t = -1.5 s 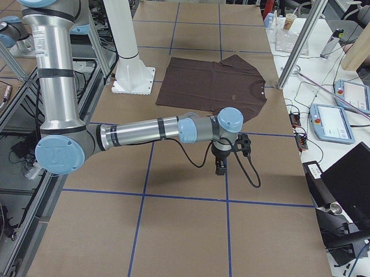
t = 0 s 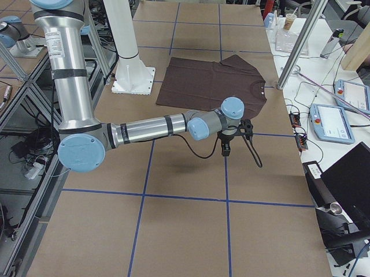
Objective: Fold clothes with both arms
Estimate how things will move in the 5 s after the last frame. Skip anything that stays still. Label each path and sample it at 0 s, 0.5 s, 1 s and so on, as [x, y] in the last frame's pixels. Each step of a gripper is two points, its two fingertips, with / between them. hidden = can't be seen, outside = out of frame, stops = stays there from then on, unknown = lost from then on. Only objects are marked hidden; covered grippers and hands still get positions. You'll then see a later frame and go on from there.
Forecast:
robot's right gripper: [222, 137]/[224, 154] [230, 126]/[231, 140] [238, 118]/[235, 130] [239, 118]/[235, 128] [236, 120]/[233, 130] [236, 122]/[233, 130] [236, 124]/[233, 132] [234, 128]/[234, 130] [234, 121]/[234, 121] [235, 103]/[235, 103] [235, 99]/[234, 99]

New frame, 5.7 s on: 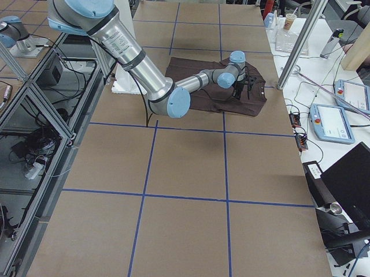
robot's left gripper: outside/[216, 1] [223, 1]/[220, 4] [230, 21]/[229, 24] [238, 38]/[239, 42] [238, 49]/[239, 53] [236, 52]/[238, 56] [236, 53]/[237, 56] [236, 53]/[236, 56] [235, 54]/[236, 57] stops
robot's right gripper: [238, 98]/[238, 99] [240, 91]/[236, 98] [233, 86]/[228, 98] [229, 89]/[223, 101] stops

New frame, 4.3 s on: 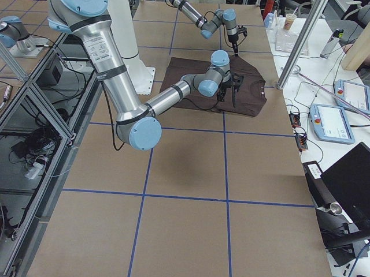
robot's left gripper: [235, 54]/[236, 57] [236, 56]/[236, 56] [238, 58]/[238, 58] [238, 63]/[238, 63] [235, 67]/[235, 67] [234, 68]/[234, 69] [237, 69]/[237, 69] [236, 70]/[236, 70] [231, 66]/[234, 71] [222, 62]/[224, 65] [220, 60]/[222, 62]
robot's right gripper: [229, 88]/[223, 101] [230, 88]/[224, 101] [230, 88]/[224, 101] [230, 89]/[224, 102] [230, 89]/[224, 102] [230, 90]/[224, 103] [230, 90]/[224, 103] [230, 90]/[224, 103] [229, 91]/[223, 103] [202, 91]/[196, 102] [172, 90]/[164, 98]

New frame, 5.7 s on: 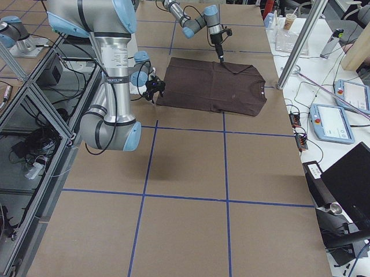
robot's left gripper: [220, 59]/[222, 62] [220, 59]/[222, 62] [220, 59]/[222, 62] [213, 55]/[215, 57] [191, 53]/[193, 56] [180, 52]/[182, 57] [175, 55]/[176, 60] [174, 57]/[174, 60] [173, 57]/[174, 60] [173, 58]/[173, 59] [171, 58]/[171, 58]

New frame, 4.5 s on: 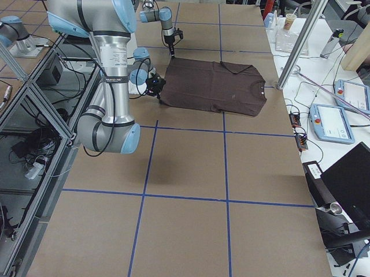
dark brown T-shirt: [211, 87] [209, 86] [206, 86] [204, 85] [212, 85] [220, 85] [226, 85] [227, 85] stops
robot's left gripper: [173, 58]/[173, 59] [172, 58]/[172, 58] [164, 56]/[164, 56] [159, 56]/[159, 56] [178, 52]/[178, 52] [208, 50]/[208, 50] [228, 51]/[228, 51] [236, 54]/[236, 55] [238, 56]/[238, 57] [238, 56]/[240, 57] [235, 53]/[237, 54]
robot's right gripper: [159, 98]/[159, 98] [159, 98]/[159, 98] [155, 100]/[155, 100] [154, 99]/[154, 100] [175, 93]/[175, 93] [206, 95]/[206, 95] [230, 102]/[230, 102] [240, 103]/[240, 103] [245, 103]/[244, 104] [247, 97]/[243, 101] [226, 97]/[219, 104]

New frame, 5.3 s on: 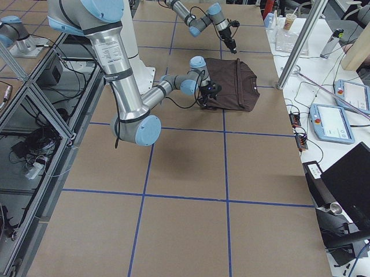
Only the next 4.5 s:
dark brown T-shirt: [229, 85] [229, 85] [229, 85] [229, 85] [219, 88] [197, 94] [180, 98] stops
robot's left gripper: [233, 53]/[235, 54] [232, 52]/[234, 53] [232, 52]/[234, 53] [232, 52]/[235, 53] [231, 51]/[234, 51] [222, 52]/[225, 52] [209, 56]/[212, 56] [192, 57]/[196, 57] [183, 65]/[187, 67] [184, 68]/[187, 70]
robot's right gripper: [215, 100]/[207, 107] [209, 103]/[201, 109] [207, 104]/[199, 110] [203, 107]/[202, 107] [191, 103]/[190, 104] [151, 97]/[151, 97] [138, 92]/[135, 94] [160, 76]/[149, 84] [174, 76]/[163, 85] [175, 77]/[163, 86]

